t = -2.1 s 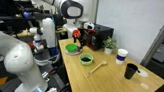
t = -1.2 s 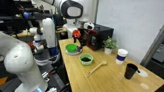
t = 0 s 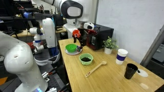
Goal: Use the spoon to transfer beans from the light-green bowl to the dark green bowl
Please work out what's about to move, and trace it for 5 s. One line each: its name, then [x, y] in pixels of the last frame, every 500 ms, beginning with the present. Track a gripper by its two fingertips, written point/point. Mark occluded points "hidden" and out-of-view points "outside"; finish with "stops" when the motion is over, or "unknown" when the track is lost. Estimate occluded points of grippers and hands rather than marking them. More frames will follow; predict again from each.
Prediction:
gripper: [82, 49]/[76, 43] [82, 49]/[76, 43] [82, 49]/[76, 43] [91, 53]/[85, 47] [98, 59]/[91, 53] [99, 60]/[92, 55] [99, 61]/[92, 56] [100, 65]/[93, 60] [99, 69]/[92, 64] stops

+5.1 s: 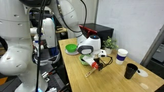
wooden spoon: [97, 68] [97, 68] [97, 68] [96, 69] [96, 70] [95, 68] [92, 62] [92, 52] [92, 51] [92, 52] [91, 53]
gripper: [99, 70]/[93, 65] [99, 71]/[93, 66] [98, 71]/[94, 68] [97, 70]/[95, 69] [97, 72]/[96, 71] [96, 70]/[94, 69] [94, 64]/[92, 63] [94, 53]/[91, 53] [94, 50]/[92, 50] [93, 51]/[91, 52] [93, 54]/[91, 54]

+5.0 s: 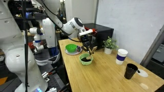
wooden spoon: [91, 53] [91, 53] [91, 50] [93, 43] [97, 36] [100, 32] [101, 31] stops
gripper: [93, 54]/[91, 54] [92, 53]/[91, 54] [92, 50]/[91, 51] [93, 46]/[91, 47] [99, 36]/[98, 37] [102, 33]/[100, 34] [103, 33]/[101, 34] stops

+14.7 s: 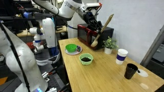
wooden spoon: [101, 31] [101, 31] [101, 31] [101, 31] [101, 31] [101, 31] [100, 31] [100, 31] [100, 34] [98, 37] [96, 40]
gripper: [103, 33]/[102, 34] [103, 33]/[102, 34] [103, 33]/[102, 34] [103, 33]/[102, 34] [103, 33]/[102, 34] [103, 33]/[102, 34] [103, 33]/[101, 33] [102, 30]/[100, 31] [101, 34]/[100, 34] [99, 38]/[99, 38] [98, 40]/[97, 41]

